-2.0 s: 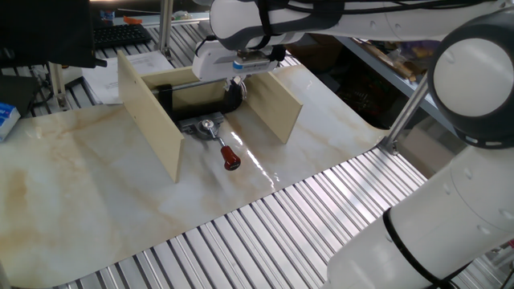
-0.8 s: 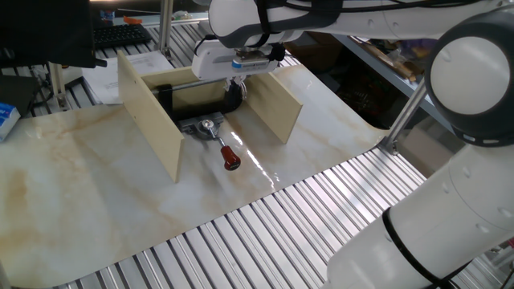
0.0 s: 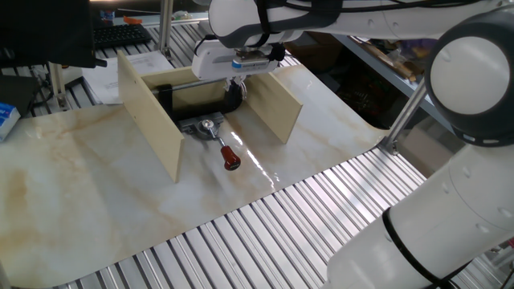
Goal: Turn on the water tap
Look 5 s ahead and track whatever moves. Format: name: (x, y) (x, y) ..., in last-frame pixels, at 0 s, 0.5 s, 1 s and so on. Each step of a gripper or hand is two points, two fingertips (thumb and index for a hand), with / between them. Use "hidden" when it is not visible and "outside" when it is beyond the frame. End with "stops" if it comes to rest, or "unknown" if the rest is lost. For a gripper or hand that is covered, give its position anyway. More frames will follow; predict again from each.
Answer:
gripper: (229, 104)/(229, 104) (228, 104)/(228, 104) (228, 104)/(228, 104) (227, 107)/(227, 107) (221, 110)/(221, 110) (219, 109)/(219, 109) (220, 109)/(220, 109) (220, 110)/(220, 110) (219, 107)/(219, 107) (211, 94)/(211, 94) (214, 86)/(214, 86)

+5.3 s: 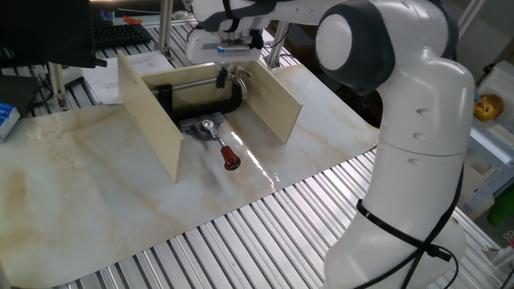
gripper: (220, 88)/(220, 88) (228, 86)/(228, 86) (233, 85)/(233, 85) (239, 83)/(239, 83) (243, 82)/(243, 82) (247, 80)/(247, 80) (248, 78)/(248, 78) stops

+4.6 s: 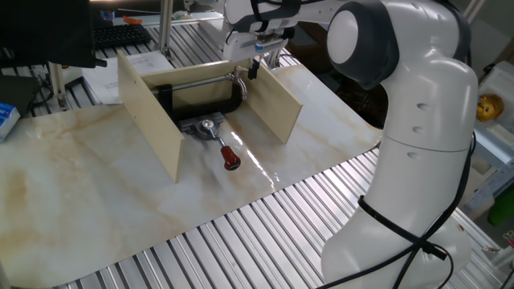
human hand: outside (119, 48)/(115, 52) (120, 51)/(117, 65) stops

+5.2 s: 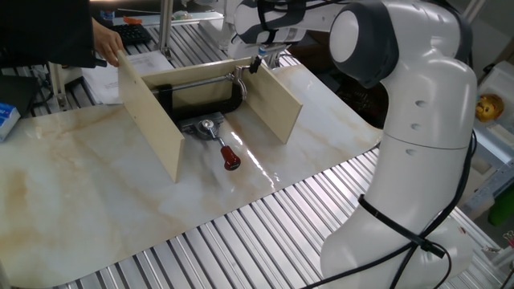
gripper: (252, 73)/(252, 73) (251, 72)/(251, 72) (251, 72)/(251, 72) (250, 71)/(250, 71) (250, 70)/(250, 70) (251, 79)/(251, 79) (256, 82)/(256, 82) (252, 81)/(252, 81) (252, 80)/(252, 80) (253, 80)/(253, 80) (245, 85)/(244, 85)

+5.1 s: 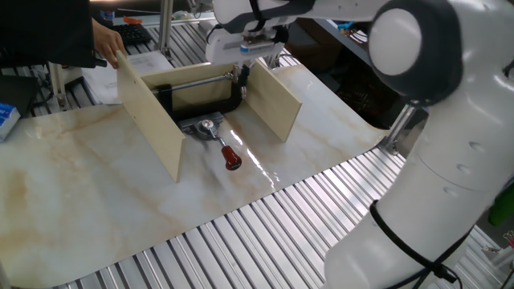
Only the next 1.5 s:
human hand: (126, 55)/(117, 67) (126, 55)/(117, 67) (125, 53)/(116, 62) (124, 51)/(115, 54)
gripper: (243, 86)/(243, 86) (235, 95)/(235, 95) (231, 106)/(231, 106) (226, 100)/(226, 100)

